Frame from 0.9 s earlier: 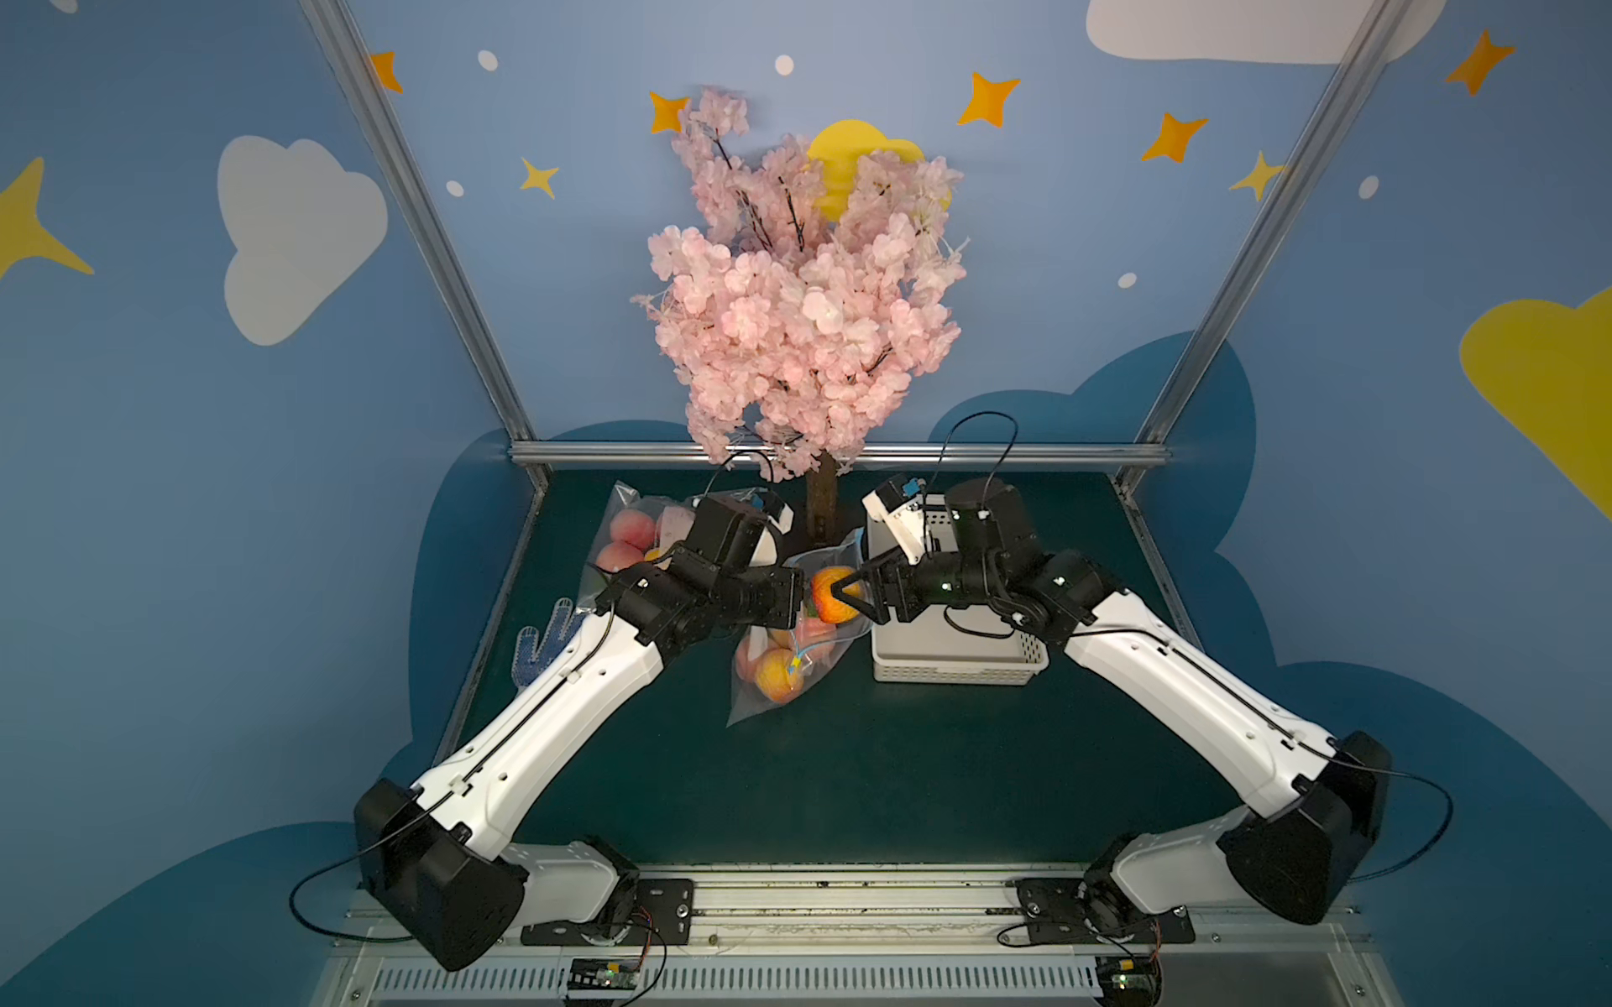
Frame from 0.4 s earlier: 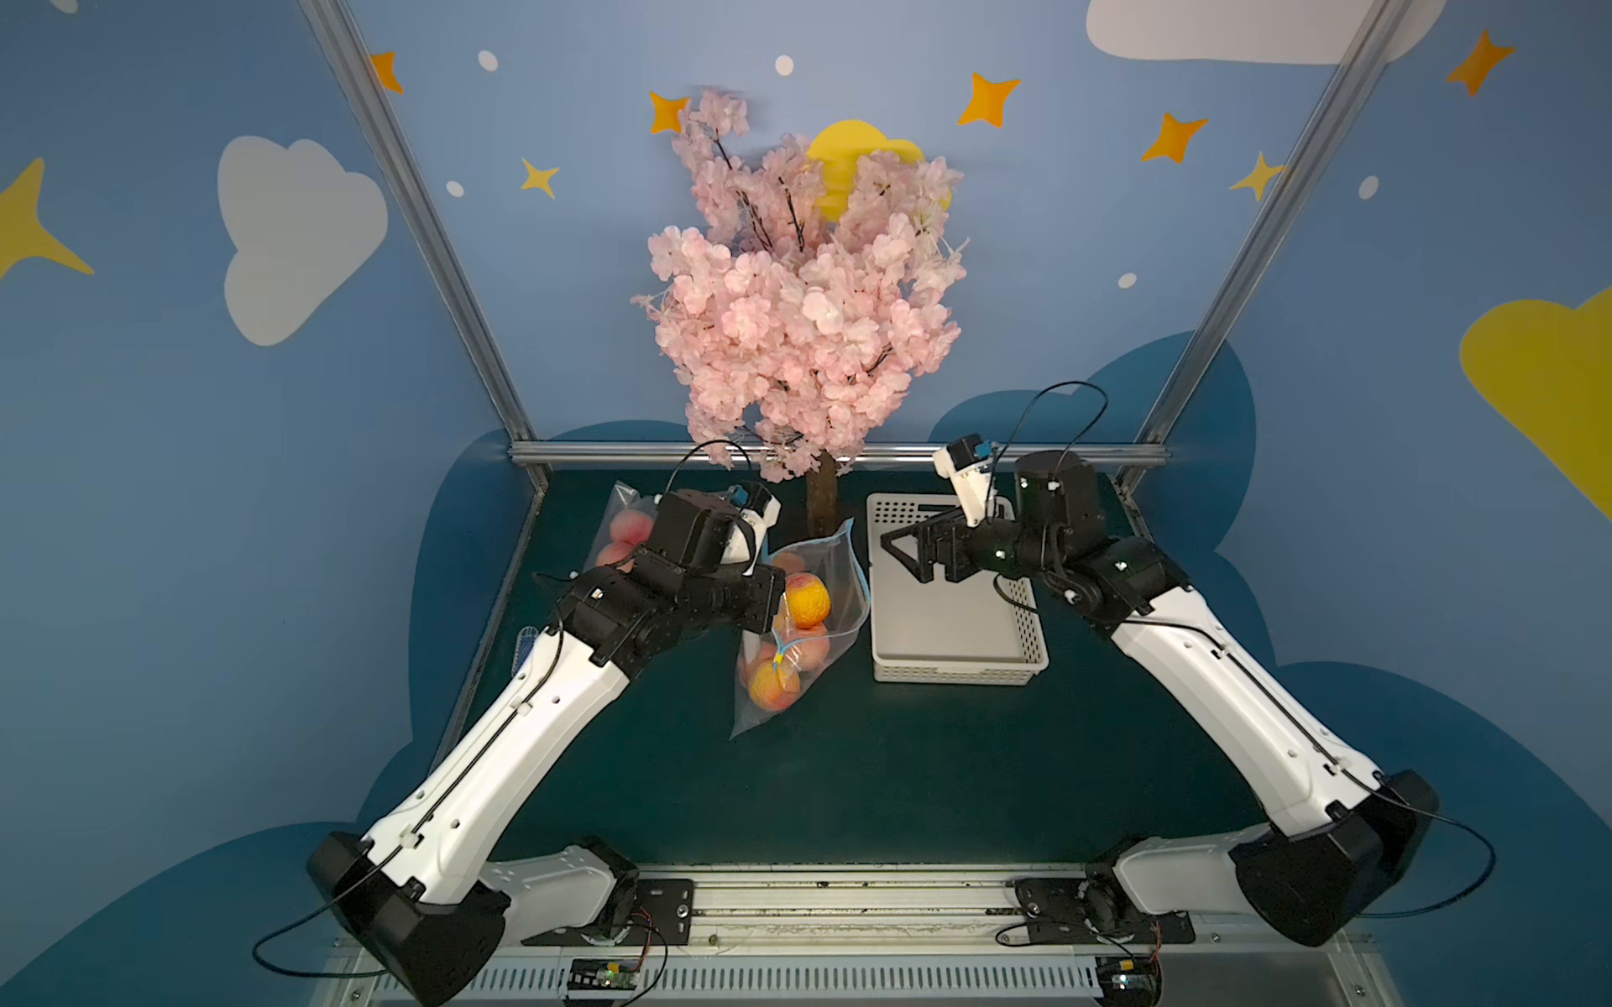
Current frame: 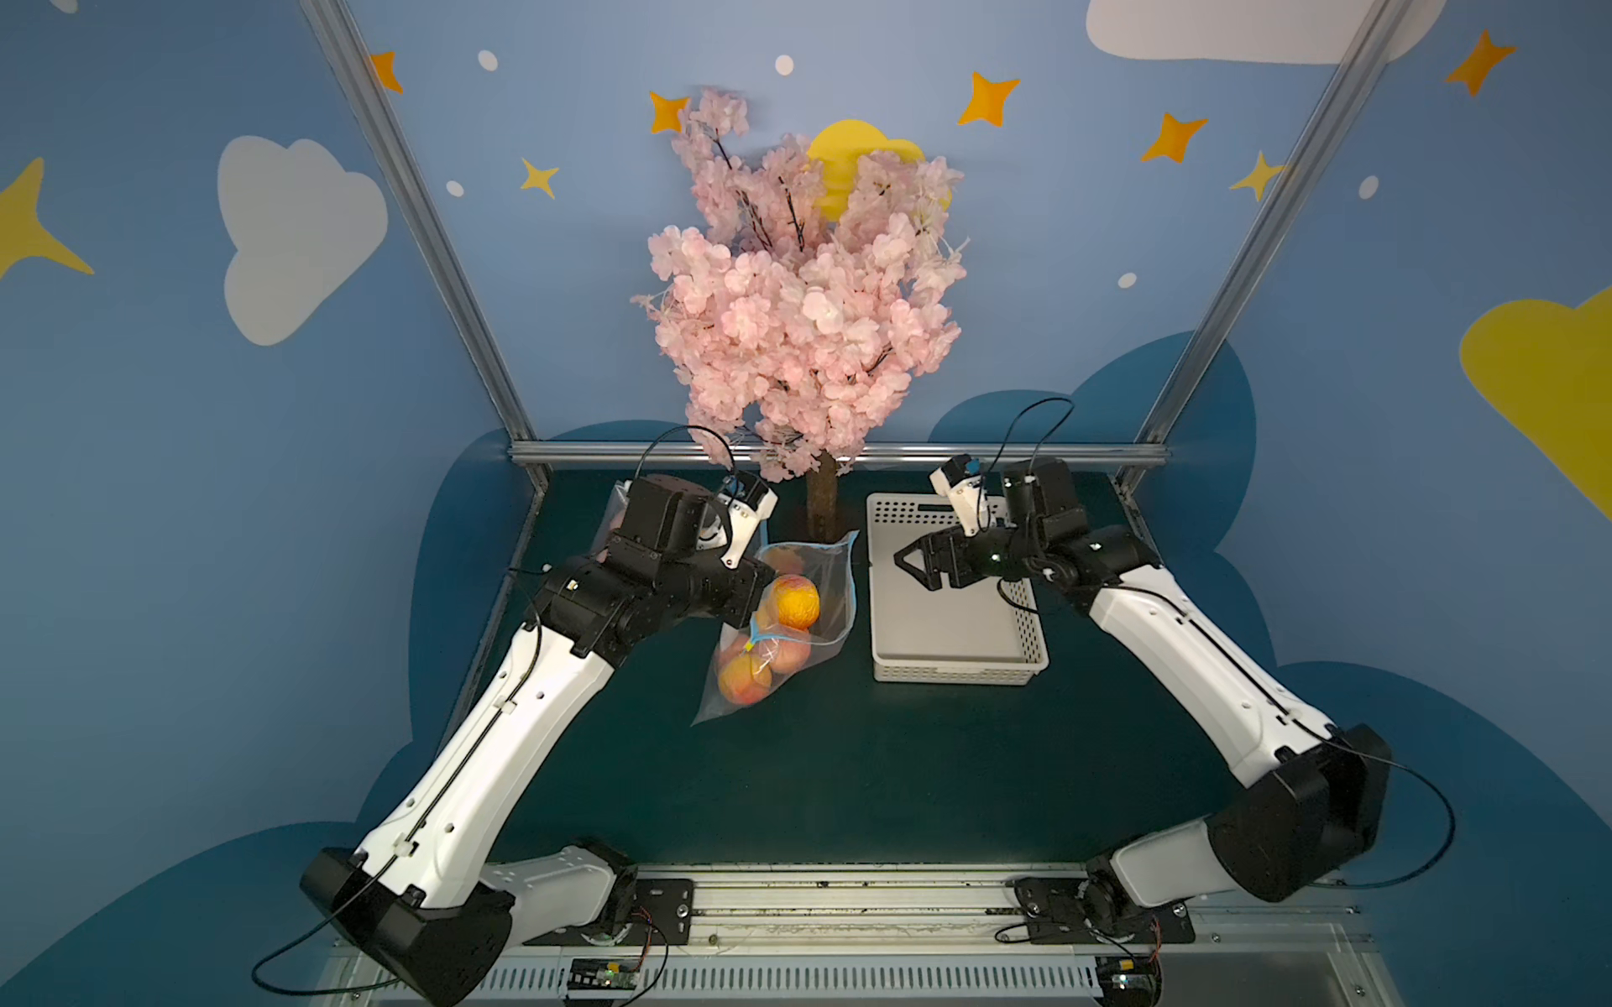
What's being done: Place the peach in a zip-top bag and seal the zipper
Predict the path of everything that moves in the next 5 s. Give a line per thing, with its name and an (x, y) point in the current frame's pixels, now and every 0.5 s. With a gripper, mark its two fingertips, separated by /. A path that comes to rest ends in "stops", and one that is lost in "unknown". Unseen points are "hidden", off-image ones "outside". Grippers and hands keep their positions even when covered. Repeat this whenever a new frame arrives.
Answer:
yellow-orange peach: (793, 602) (834, 627) (831, 644) (827, 638) (835, 611) (834, 599) (834, 599) (829, 604) stops
clear zip-top bag of peaches with blue zipper: (778, 624) (803, 632) (798, 650) (792, 645) (800, 616) (796, 599) (796, 599) (793, 607) (793, 629) stops
left gripper: (753, 612)/(751, 619) (756, 619)/(751, 624) (756, 637)/(751, 642) (742, 635)/(737, 640) (745, 595)/(722, 626) (741, 617)/(725, 655) (738, 584)/(733, 597) (738, 587)/(735, 592) (743, 594)/(741, 599) stops
right gripper: (894, 556)/(919, 584) (879, 619)/(907, 642) (874, 629)/(889, 637) (865, 614)/(871, 619) (879, 555)/(882, 560) (882, 534)/(884, 539) (882, 534)/(884, 539) (854, 561)/(876, 579) (753, 597)/(768, 604) (746, 610)/(764, 614) (740, 604)/(756, 612)

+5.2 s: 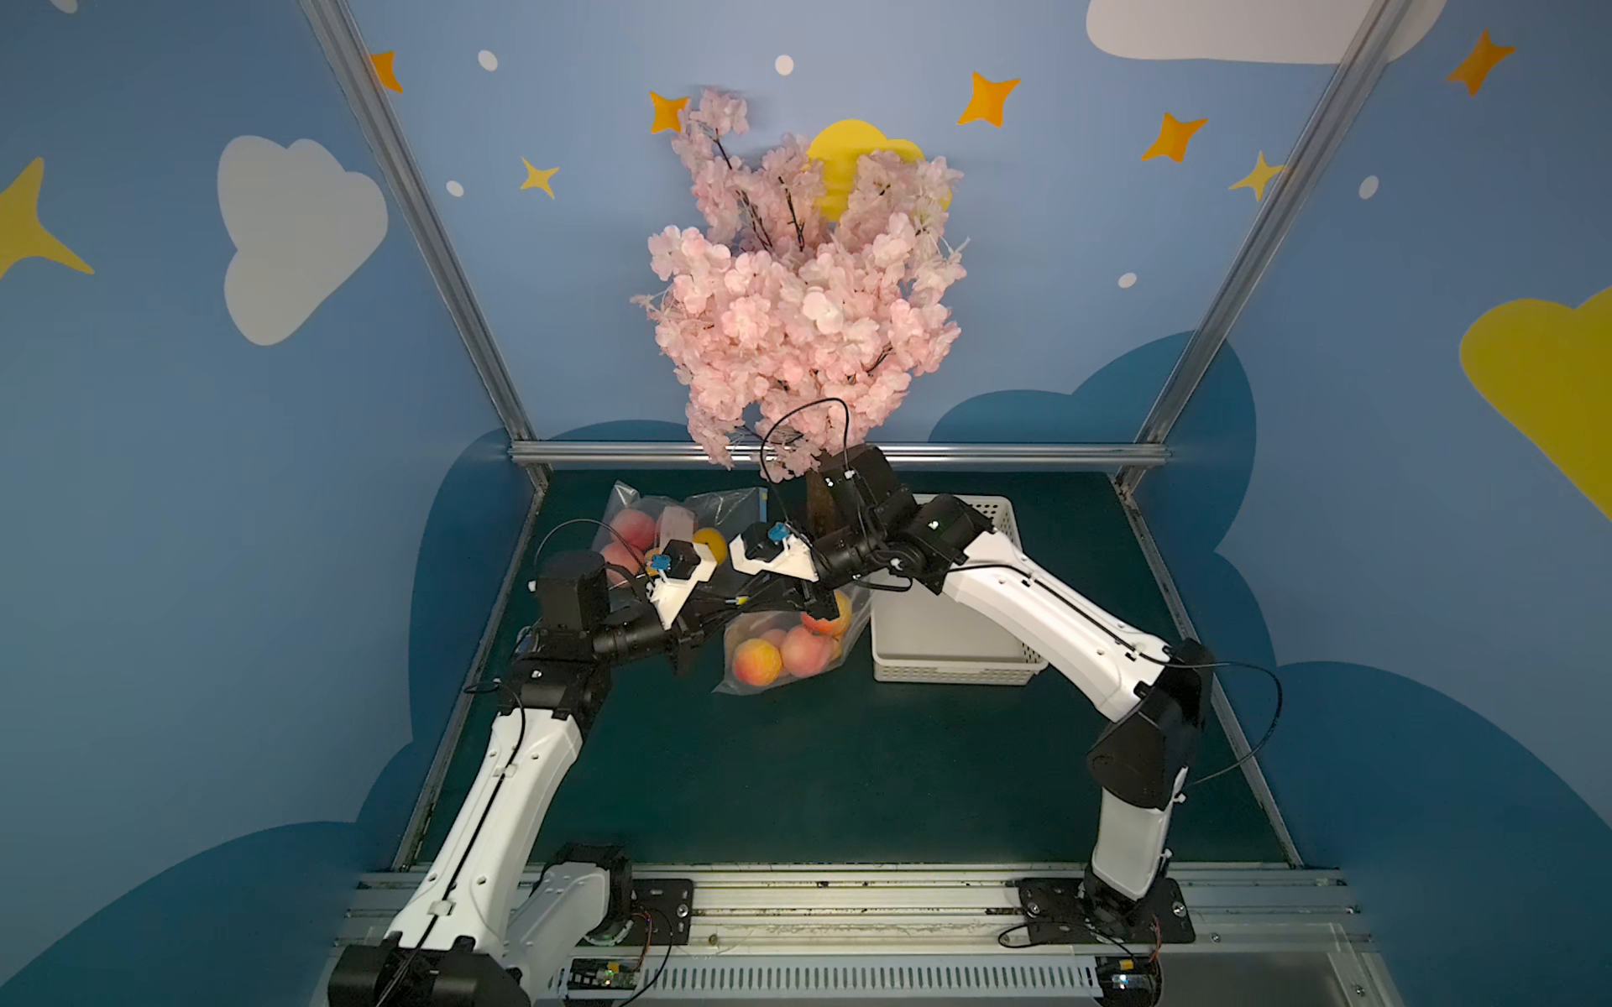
yellow-orange peach: (826, 614) (829, 617) (828, 619) (825, 622) (821, 619) (800, 608) (725, 597) (701, 643) (730, 697) stops
clear zip-top bag of peaches with blue zipper: (791, 627) (791, 624) (790, 627) (786, 627) (786, 622) (771, 609) (706, 589) (681, 658) (703, 744) stops
left gripper: (746, 602)/(743, 607) (743, 602)/(741, 607) (740, 604)/(738, 609) (730, 600)/(727, 605) (720, 591)/(718, 596) (701, 568)/(699, 574) (664, 530)/(662, 537) (707, 581)/(694, 602) (759, 627)/(740, 671) (673, 620)/(677, 654) (669, 622)/(674, 658)
right gripper: (738, 599)/(753, 609) (733, 597)/(743, 607) (733, 601)/(741, 607) (779, 591)/(785, 596) (856, 573)/(860, 580) (884, 564)/(899, 578) (889, 548)/(916, 573) (912, 543)/(940, 581) (950, 544)/(971, 596) (1059, 609)/(1058, 644) (1057, 625)/(1050, 657)

